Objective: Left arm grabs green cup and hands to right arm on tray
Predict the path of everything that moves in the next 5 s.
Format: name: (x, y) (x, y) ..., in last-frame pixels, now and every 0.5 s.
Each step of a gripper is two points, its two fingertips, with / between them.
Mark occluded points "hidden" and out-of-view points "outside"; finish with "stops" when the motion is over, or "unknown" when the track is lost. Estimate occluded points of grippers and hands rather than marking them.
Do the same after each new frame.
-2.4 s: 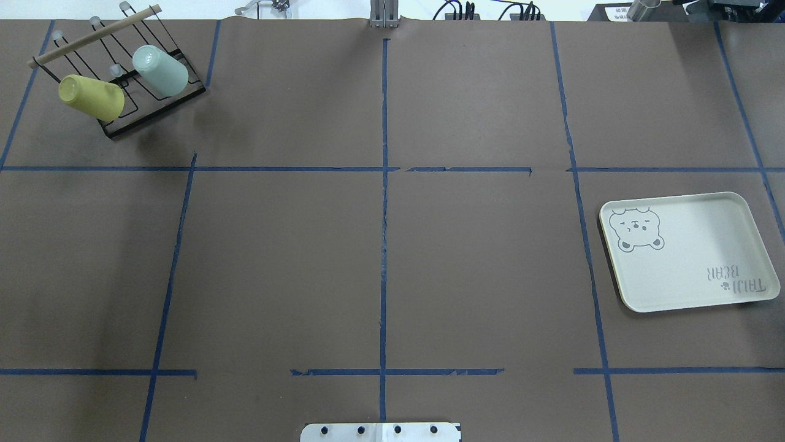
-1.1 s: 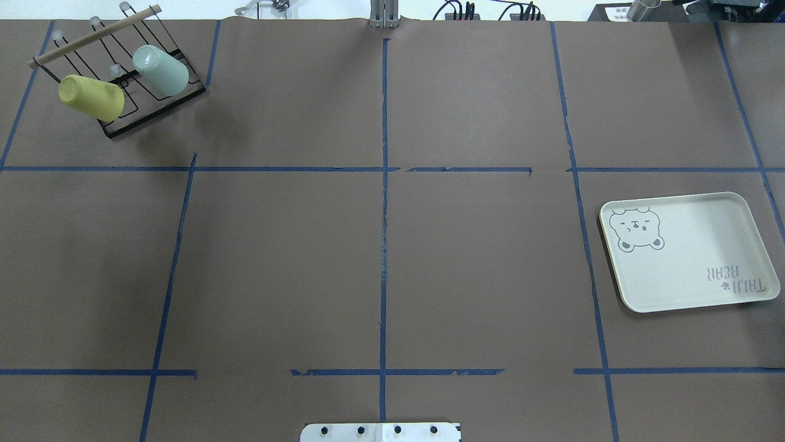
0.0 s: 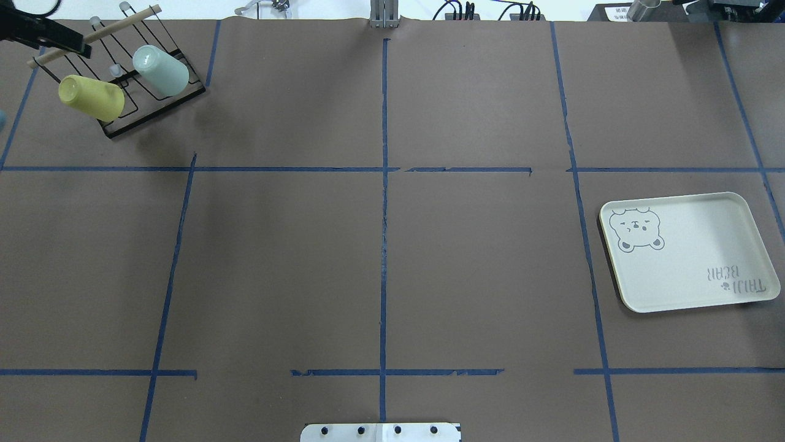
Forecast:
pale green cup: (161, 70) (161, 70) (161, 70) (160, 71) (159, 70) (156, 57) (125, 28) (129, 45) (172, 71) (232, 109) (294, 148)
robot's left gripper: (26, 41)/(75, 51) (112, 59)/(160, 67) (121, 62)/(167, 70) (119, 59)/(166, 67) (122, 56)/(162, 62) (124, 41)/(157, 45) (84, 7)/(121, 8) (90, 28)/(127, 25) (149, 69)/(180, 58) (216, 108)/(242, 90) (277, 148)/(297, 121)
robot's right gripper: outside outside outside outside outside outside outside outside (751, 177)/outside (672, 166)/(700, 175) (592, 144)/(608, 163)

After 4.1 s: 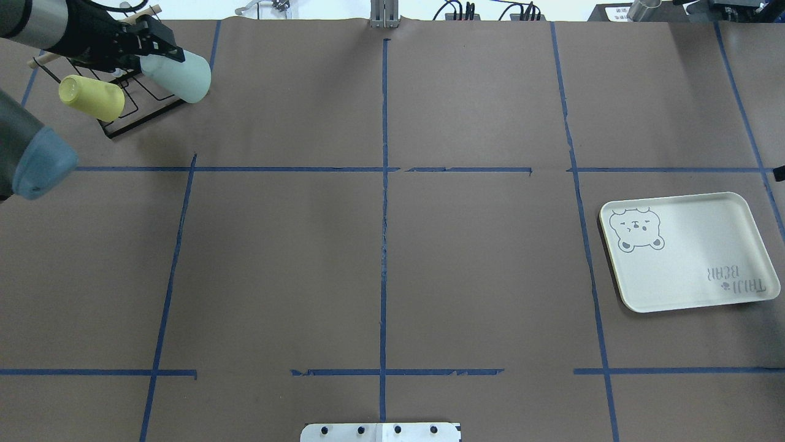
pale green cup: (177, 74) (239, 113) (300, 152) (345, 188) (358, 195) (369, 201) (372, 206) (375, 211) (379, 213) (382, 216) (385, 220)
robot's left gripper: (155, 73)/(186, 61) (224, 113)/(249, 94) (282, 153)/(302, 126) (319, 193)/(335, 164) (334, 202)/(345, 169) (351, 216)/(356, 180) (354, 221)/(359, 185) (355, 222)/(361, 187) (358, 223)/(363, 188) (362, 227)/(368, 193) (364, 230)/(370, 196)
robot's right gripper: (742, 177)/(777, 178) (664, 164)/(691, 173) (588, 144)/(602, 164) (526, 145)/(529, 174) (450, 164)/(448, 196) (426, 171)/(421, 204) (425, 169)/(418, 204) (416, 174)/(410, 210) (398, 177)/(395, 212) (393, 178)/(392, 211) (385, 183)/(385, 205)

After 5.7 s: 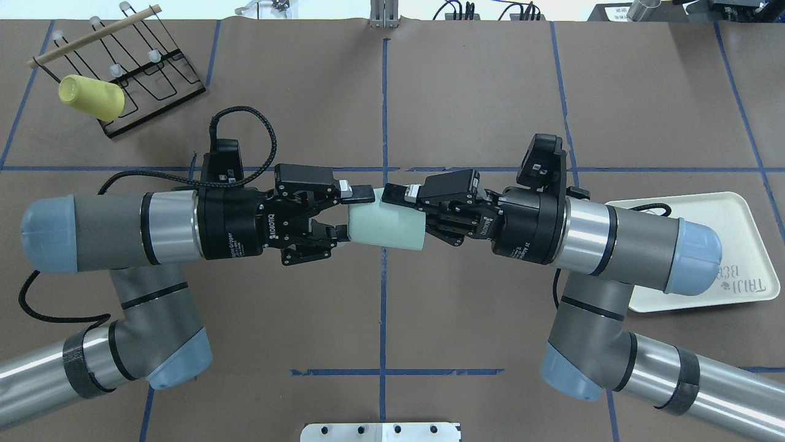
pale green cup: (388, 220) (389, 216) (419, 201) (467, 177) (532, 168) (600, 170) (720, 179) (733, 190) (746, 201) (733, 212) (717, 222)
robot's left gripper: (366, 230)/(372, 195) (353, 224)/(361, 174) (327, 171)/(337, 121) (274, 146)/(303, 112) (166, 123)/(213, 113) outside/(59, 135) outside outside outside outside outside
robot's right gripper: (382, 190)/(382, 198) (383, 193)/(383, 195) (390, 188)/(390, 190) (442, 158)/(443, 160) (508, 161)/(510, 161) (621, 174)/(623, 173) (689, 189)/(691, 188) (715, 202)/(717, 202) (714, 208)/(717, 207) (684, 227)/(686, 227) (671, 235)/(686, 234)

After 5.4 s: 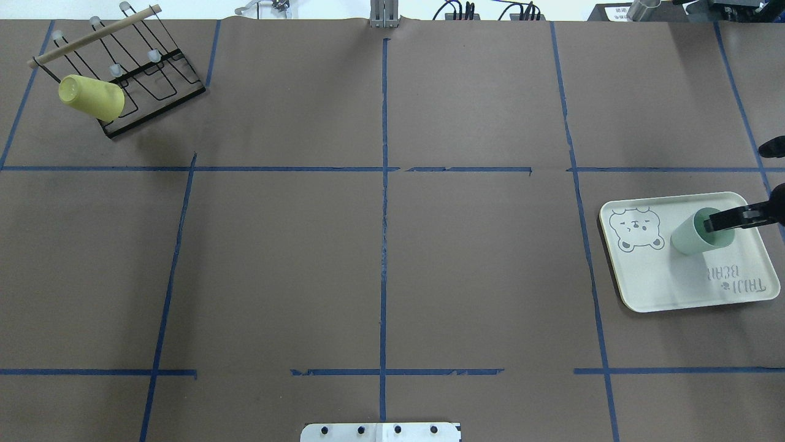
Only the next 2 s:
robot's right gripper: (696, 229)/(735, 223) outside outside outside outside

